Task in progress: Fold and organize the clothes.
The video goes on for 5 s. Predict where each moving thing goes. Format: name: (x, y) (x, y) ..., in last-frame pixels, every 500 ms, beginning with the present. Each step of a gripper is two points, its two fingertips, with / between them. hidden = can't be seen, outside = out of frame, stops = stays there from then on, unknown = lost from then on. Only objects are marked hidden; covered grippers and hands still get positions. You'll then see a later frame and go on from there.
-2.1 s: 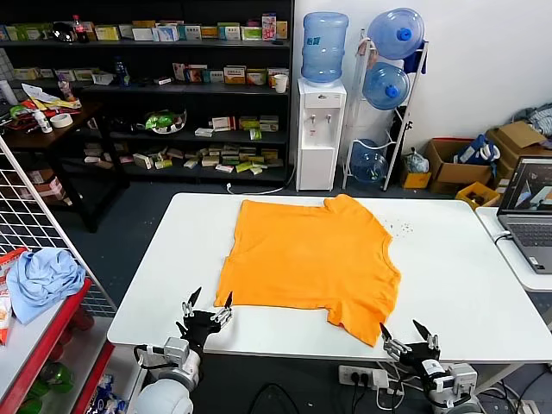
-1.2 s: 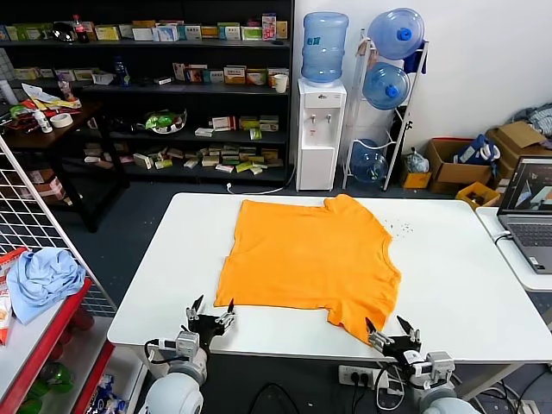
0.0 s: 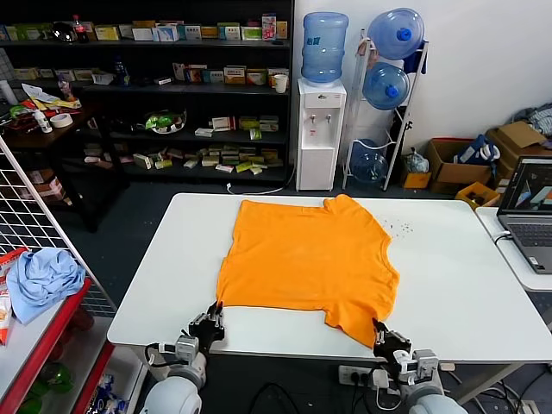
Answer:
orange T-shirt: (311, 264) (313, 272) (315, 275) (315, 272) (314, 268) (314, 267) (314, 267) (314, 267) (314, 271) (314, 280) (316, 288)
robot's left gripper: (216, 301)/(221, 302) (212, 301)/(214, 301) (211, 311)/(213, 312) (219, 302)/(221, 303) (220, 293)/(222, 294) (219, 279)/(228, 281) (205, 285)/(232, 290) (202, 293)/(229, 297) (211, 299)/(220, 300) (214, 310)/(216, 310) (213, 323)/(221, 325)
robot's right gripper: (376, 322)/(374, 322) (393, 332)/(390, 332) (407, 336)/(404, 336) (407, 302)/(404, 302) (399, 283)/(396, 284) (403, 279)/(388, 282) (423, 299)/(391, 305) (416, 307)/(395, 310) (410, 314)/(407, 314) (414, 323)/(411, 324) (422, 337)/(411, 339)

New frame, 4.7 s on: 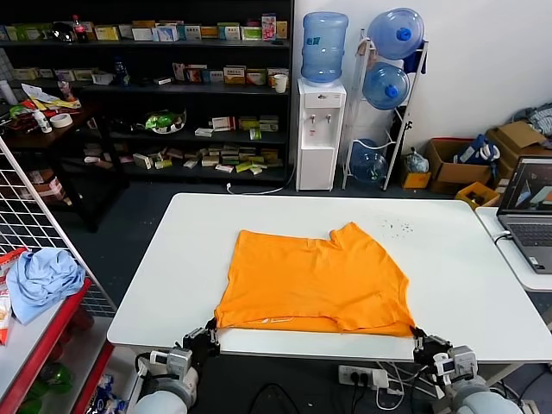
orange T-shirt: (315, 285) (317, 291) (317, 291) (317, 291) (317, 291) (317, 291) (317, 291) (316, 289) (316, 287) (315, 290) (314, 297)
robot's left gripper: (216, 316)/(218, 317) (207, 320)/(223, 324) (203, 310)/(235, 317) (199, 274)/(230, 280) (212, 242)/(240, 246) (231, 228)/(258, 232) (232, 232)/(258, 236) (237, 240)/(248, 241) (240, 244)/(241, 244) (231, 241)/(232, 241) (223, 256)/(225, 256)
robot's right gripper: (415, 332)/(412, 332) (427, 334)/(408, 337) (434, 313)/(399, 320) (432, 273)/(398, 278) (424, 256)/(394, 258) (406, 244)/(380, 246) (391, 243)/(368, 246) (376, 246)/(369, 247) (379, 245)/(377, 246) (388, 246)/(386, 246) (397, 276)/(395, 277)

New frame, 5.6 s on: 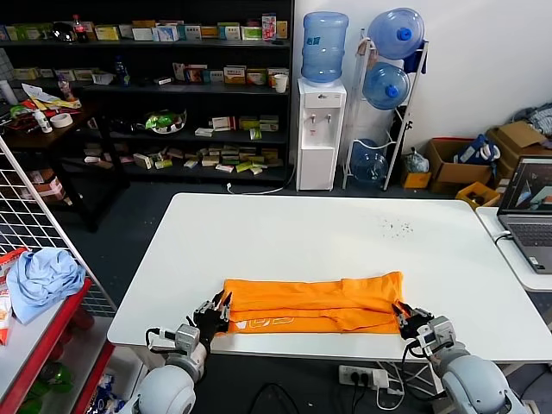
orange T-shirt: (313, 305) (313, 306) (312, 307) (312, 307) (292, 304) (247, 295) (253, 294) (267, 297) (279, 300) (289, 303) (289, 303)
robot's left gripper: (225, 291)/(232, 293) (207, 298)/(234, 302) (211, 307)/(238, 307) (217, 307)/(225, 306) (206, 299)/(208, 299) (152, 271)/(154, 271) (185, 263)/(187, 263) (257, 284)/(260, 285) (311, 291)/(313, 291) (318, 279)/(334, 282) (260, 277)/(291, 281)
robot's right gripper: (402, 305)/(394, 308) (410, 308)/(385, 318) (412, 311)/(382, 322) (414, 298)/(383, 308) (415, 287)/(383, 297) (419, 283)/(386, 292) (427, 284)/(394, 293) (436, 288)/(402, 295) (438, 289)/(404, 296) (435, 287)/(401, 294) (430, 291)/(397, 299)

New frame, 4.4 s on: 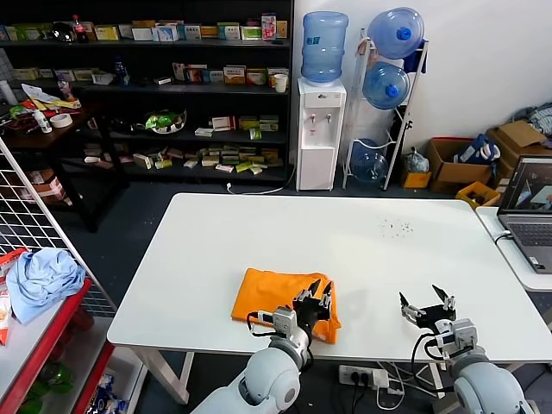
orange T-shirt: (289, 303) (289, 303) (289, 303) (289, 303) (289, 303) (288, 302) (270, 299) (204, 281) (116, 251) (116, 249) (160, 261)
robot's left gripper: (322, 283)/(333, 285) (275, 275)/(304, 280) (224, 287)/(253, 290) (228, 294)/(255, 296) (237, 288)/(261, 289) (246, 288)/(258, 288) (245, 287)/(247, 287) (178, 269)/(180, 269) (87, 225)/(90, 226) (97, 222)/(100, 224) (170, 253)/(173, 254)
robot's right gripper: (436, 288)/(402, 295) (431, 290)/(398, 298) (430, 294)/(398, 302) (432, 296)/(399, 304) (431, 294)/(398, 302) (429, 292)/(397, 300) (428, 290)/(395, 298) (421, 285)/(389, 293) (419, 282)/(387, 291) (416, 285)/(383, 294) (418, 292)/(385, 301)

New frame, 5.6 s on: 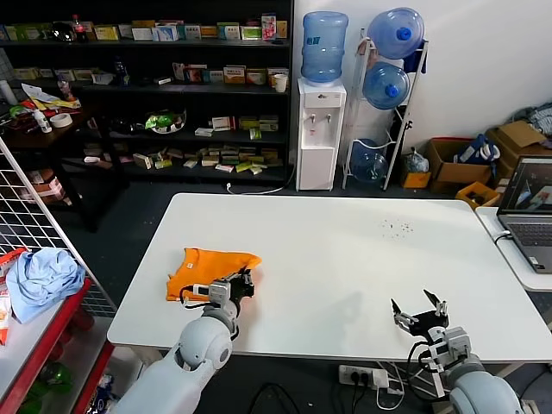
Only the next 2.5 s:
orange T-shirt: (212, 275) (264, 272) (288, 272) (293, 273) stops
robot's left gripper: (242, 268)/(244, 268) (298, 264)/(300, 264) (321, 257)/(329, 257) (296, 243)/(322, 246) (208, 243)/(240, 249) (171, 245)/(205, 253)
robot's right gripper: (426, 293)/(393, 302) (436, 291)/(403, 299) (436, 291)/(402, 298) (428, 286)/(395, 294) (432, 275)/(397, 279) (444, 273)/(408, 275)

